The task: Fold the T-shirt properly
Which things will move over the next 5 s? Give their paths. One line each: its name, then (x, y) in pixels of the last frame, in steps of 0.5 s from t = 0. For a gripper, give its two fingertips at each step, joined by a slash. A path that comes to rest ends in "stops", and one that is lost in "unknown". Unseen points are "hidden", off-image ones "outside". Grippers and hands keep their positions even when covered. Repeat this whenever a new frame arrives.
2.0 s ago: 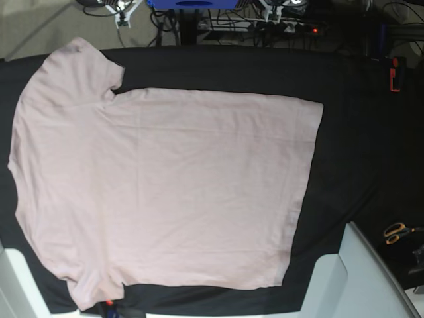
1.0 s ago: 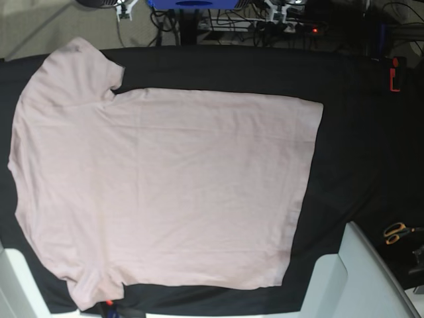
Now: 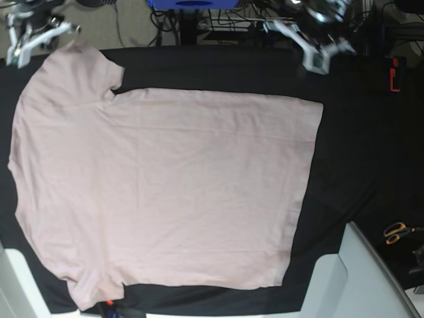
robot's left gripper: (301, 71)/(301, 71) (354, 105)/(350, 106) (363, 110)/(360, 110) (361, 110)/(361, 110) (365, 110)/(357, 111) (329, 95)/(320, 96) (332, 97)/(320, 97) (333, 108)/(315, 114) (316, 116)/(297, 121) (306, 114)/(305, 115) (306, 126)/(305, 126)
robot's right gripper: (50, 52)/(47, 51) (32, 83)/(15, 73) (42, 90)/(29, 78) (54, 82)/(41, 73) (53, 75)/(52, 75) (53, 75)/(52, 74) (53, 75)/(52, 74) (53, 74)/(52, 74) (53, 74)/(52, 74) (52, 74)/(52, 74) (48, 103)/(48, 102)

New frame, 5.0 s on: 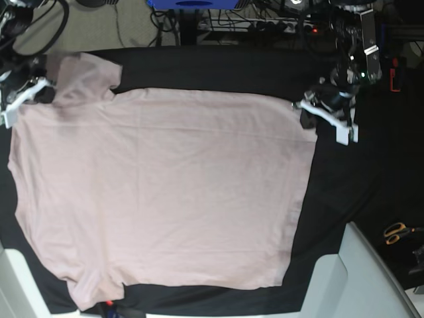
pale pink T-shirt: (154, 182) (152, 195) (152, 201) (150, 209) (150, 215) (149, 219) (149, 220) (150, 221) stops
robot's left gripper: (306, 126)/(305, 126) (300, 152)/(298, 152) (294, 161)/(293, 161) (290, 173)/(289, 173) (288, 191)/(286, 191) (291, 202)/(289, 202) (282, 206)/(281, 206) (273, 209)/(271, 209) (281, 209)/(280, 209) (283, 209)/(282, 209) (284, 216)/(283, 216)
robot's right gripper: (48, 103)/(48, 102) (29, 135)/(28, 135) (47, 166)/(47, 166) (39, 183)/(39, 183) (32, 191)/(32, 191) (27, 194)/(27, 194) (26, 197)/(26, 196) (44, 212)/(44, 212) (44, 215)/(44, 215) (55, 223)/(54, 223) (48, 230)/(37, 223)

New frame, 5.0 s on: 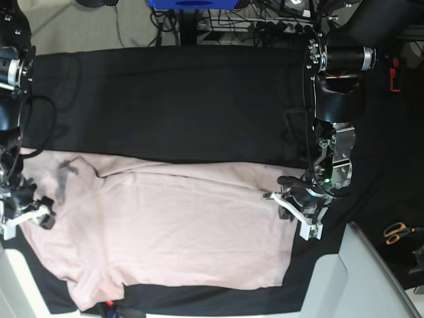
pale pink T-shirt: (151, 223) (151, 223) (151, 223) (151, 223) (151, 223) (151, 223) (151, 223) (152, 221) (157, 201) (163, 176) (168, 152)
robot's left gripper: (284, 216)/(283, 216) (343, 228)/(317, 235) (326, 167)/(308, 167) (313, 164)/(295, 165) (324, 155)/(300, 168) (306, 170)/(283, 186) (294, 177)/(283, 185) (281, 180)/(281, 180) (304, 158)/(303, 158) (308, 126)/(307, 126) (329, 93)/(328, 93)
robot's right gripper: (48, 230)/(37, 223) (4, 208)/outside (14, 167)/(14, 148) (21, 159)/(21, 157) (23, 157)/(23, 157) (26, 158)/(26, 158) (27, 159)/(27, 158) (26, 159)/(26, 158) (15, 153)/(15, 152) (11, 125)/(11, 125) (18, 95)/(17, 94)

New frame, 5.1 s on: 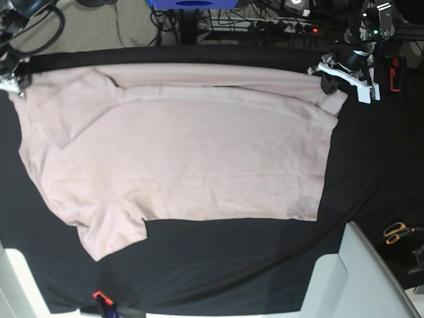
pale pink T-shirt: (170, 147) (170, 143) (171, 140) (172, 139) stops
robot's left gripper: (330, 91)/(329, 91) (327, 85)/(326, 86) (326, 78)/(325, 78) (344, 66)/(325, 73) (422, 83)/(402, 101) outside/(409, 127) outside/(402, 126) outside/(402, 127) outside/(403, 128) (419, 119)/(393, 129) (419, 119)/(393, 129)
robot's right gripper: (21, 88)/(21, 88) (19, 84)/(19, 84) (20, 81)/(20, 81) (14, 77)/(10, 61) outside (23, 197)/(10, 187) (42, 196)/(27, 189) (41, 186)/(31, 181) (44, 187)/(43, 186) (48, 191)/(47, 191) (42, 172)/(42, 171)

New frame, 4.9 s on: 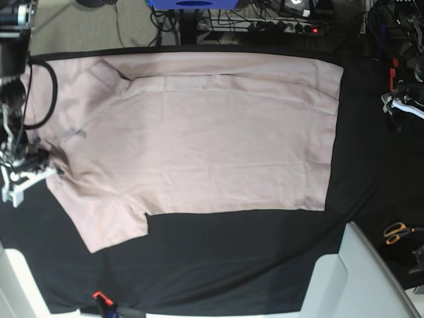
robot's left gripper: (419, 119)/(393, 129) (419, 119)/(393, 129) (419, 120)/(393, 130) (421, 118)/(395, 128) (421, 119)/(394, 129) (420, 120)/(394, 129) (396, 173)/(369, 181) (358, 203)/(333, 213) (348, 187)/(322, 198) (330, 194)/(304, 203) (324, 195)/(312, 200)
robot's right gripper: (44, 176)/(43, 176) (55, 156)/(50, 153) (52, 202)/(39, 193) (68, 197)/(56, 189) (64, 197)/(51, 190) (76, 202)/(68, 199) (71, 217)/(70, 217) (73, 226)/(72, 226) (69, 224)/(69, 224) stops

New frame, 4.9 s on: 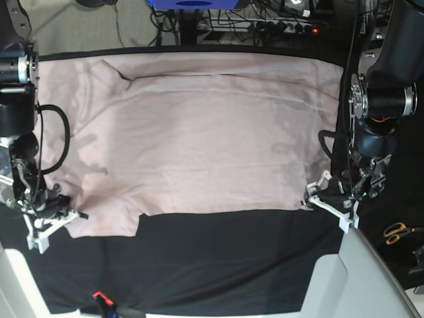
pale pink T-shirt: (174, 138) (174, 138) (173, 139) (172, 130) (173, 119) (174, 111) (173, 106) (173, 105) (173, 102) stops
robot's left gripper: (326, 196)/(308, 203) (318, 201)/(317, 202) (312, 210)/(311, 210) (320, 193)/(319, 193) (318, 176)/(317, 176) (322, 154)/(321, 154) (325, 131)/(324, 131) (321, 132)/(320, 132) (315, 129)/(314, 129) (314, 129)/(313, 128) (315, 121)/(314, 120)
robot's right gripper: (67, 222)/(67, 222) (67, 222)/(67, 222) (69, 236)/(69, 236) (50, 221)/(50, 221) (41, 177)/(41, 177) (41, 132)/(40, 131) (47, 115)/(47, 114) (48, 107)/(48, 107) (41, 104)/(41, 103) (34, 97)/(33, 96) (36, 143)/(23, 137)

